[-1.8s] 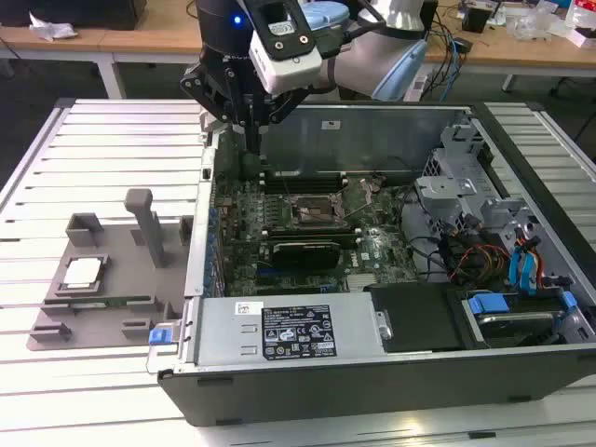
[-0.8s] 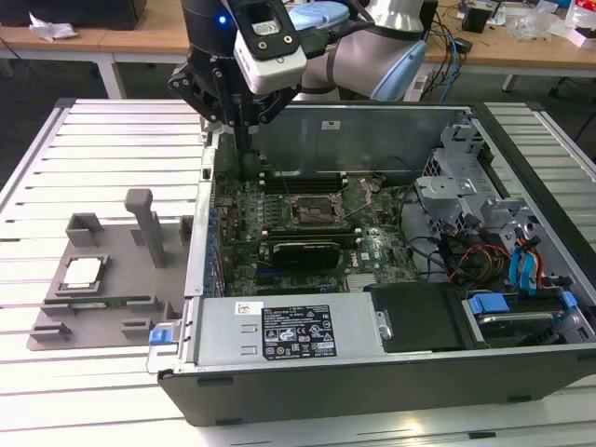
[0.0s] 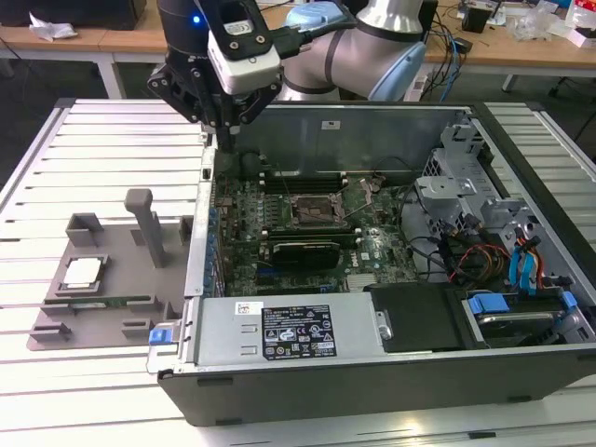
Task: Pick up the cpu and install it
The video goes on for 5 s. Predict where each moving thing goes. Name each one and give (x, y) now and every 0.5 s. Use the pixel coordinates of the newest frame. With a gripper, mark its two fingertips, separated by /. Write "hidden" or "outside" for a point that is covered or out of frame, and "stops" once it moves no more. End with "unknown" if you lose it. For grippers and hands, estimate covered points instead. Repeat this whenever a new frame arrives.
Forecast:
gripper: (230, 165)/(229, 165) (213, 166)/(213, 166) (201, 166)/(200, 166) (194, 167)/(194, 166) (185, 167)/(185, 167) (174, 167)/(174, 167) (163, 168)/(163, 168) (153, 168)/(152, 168) (141, 168)/(140, 168) (127, 169)/(126, 169) (116, 169)/(115, 169)

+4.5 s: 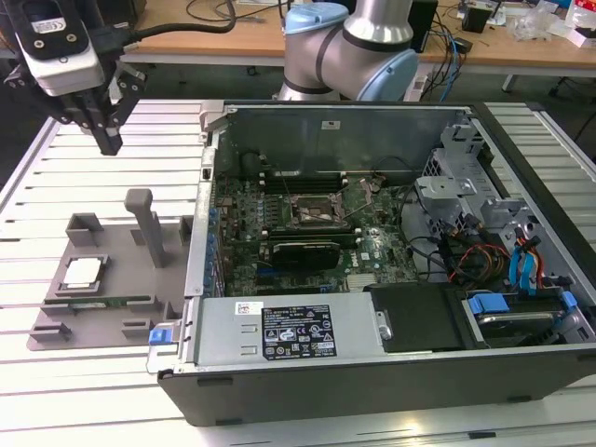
gripper: (127, 169)/(126, 169) (116, 169)/(115, 169) (105, 170)/(104, 170) (92, 170)/(92, 170) (82, 171)/(81, 171) (70, 171)/(70, 171) (60, 171)/(59, 171) (54, 172)/(53, 172) stops

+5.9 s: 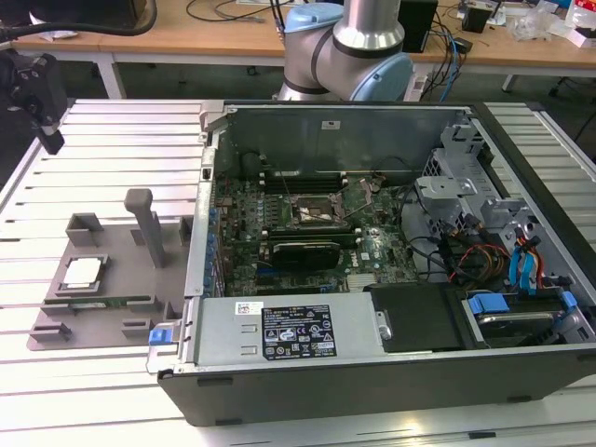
gripper: (74, 170)/(27, 169) (83, 165)/(12, 164) (84, 166)/(10, 166) (84, 168)/(14, 169) (78, 172)/(25, 173) (79, 175)/(27, 176) (80, 177)/(28, 178) (81, 178)/(29, 179) stops

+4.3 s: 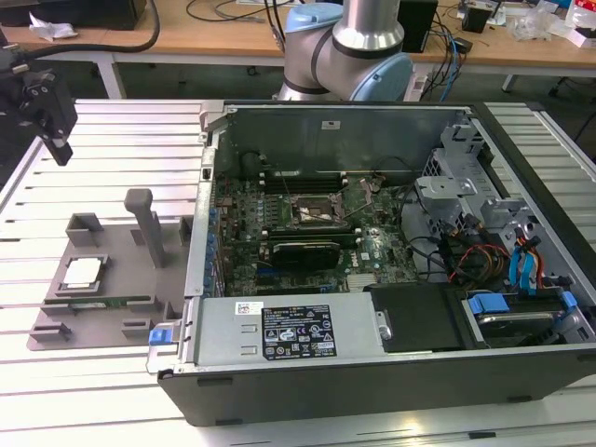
gripper: (81, 179)/(30, 180) (82, 180)/(31, 181) (83, 182)/(32, 183) (84, 183)/(33, 184) (85, 185)/(34, 186) (86, 188)/(36, 189) (87, 190)/(37, 191) (88, 191)/(38, 192) (89, 193)/(39, 194) stops

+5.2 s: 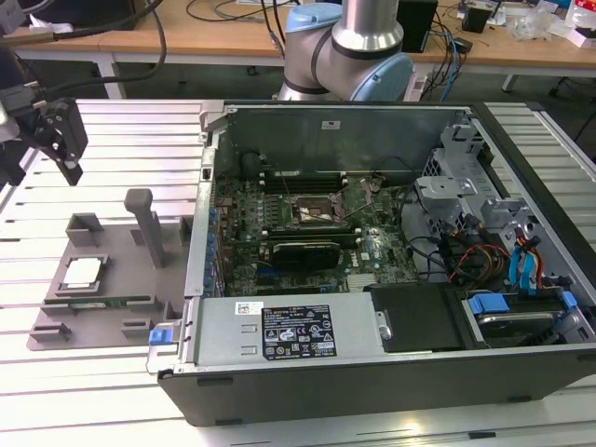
gripper: (90, 196)/(41, 197) (91, 197)/(42, 198) (92, 199)/(43, 199) (92, 200)/(44, 201) (93, 201)/(45, 202) (94, 203)/(46, 204) (95, 205)/(47, 205) (96, 206)/(48, 207) (97, 209)/(50, 210) (100, 217)/(53, 219) (101, 220)/(55, 222)

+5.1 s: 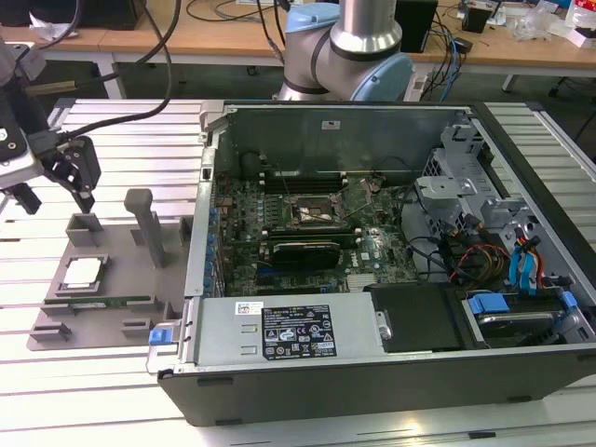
gripper: (101, 221)/(55, 222) (102, 223)/(57, 224) (103, 224)/(58, 225) (104, 226)/(59, 227) (105, 228)/(60, 229) (106, 229)/(61, 231) (108, 233)/(64, 234) (107, 237)/(62, 238) (107, 240)/(63, 241) stops

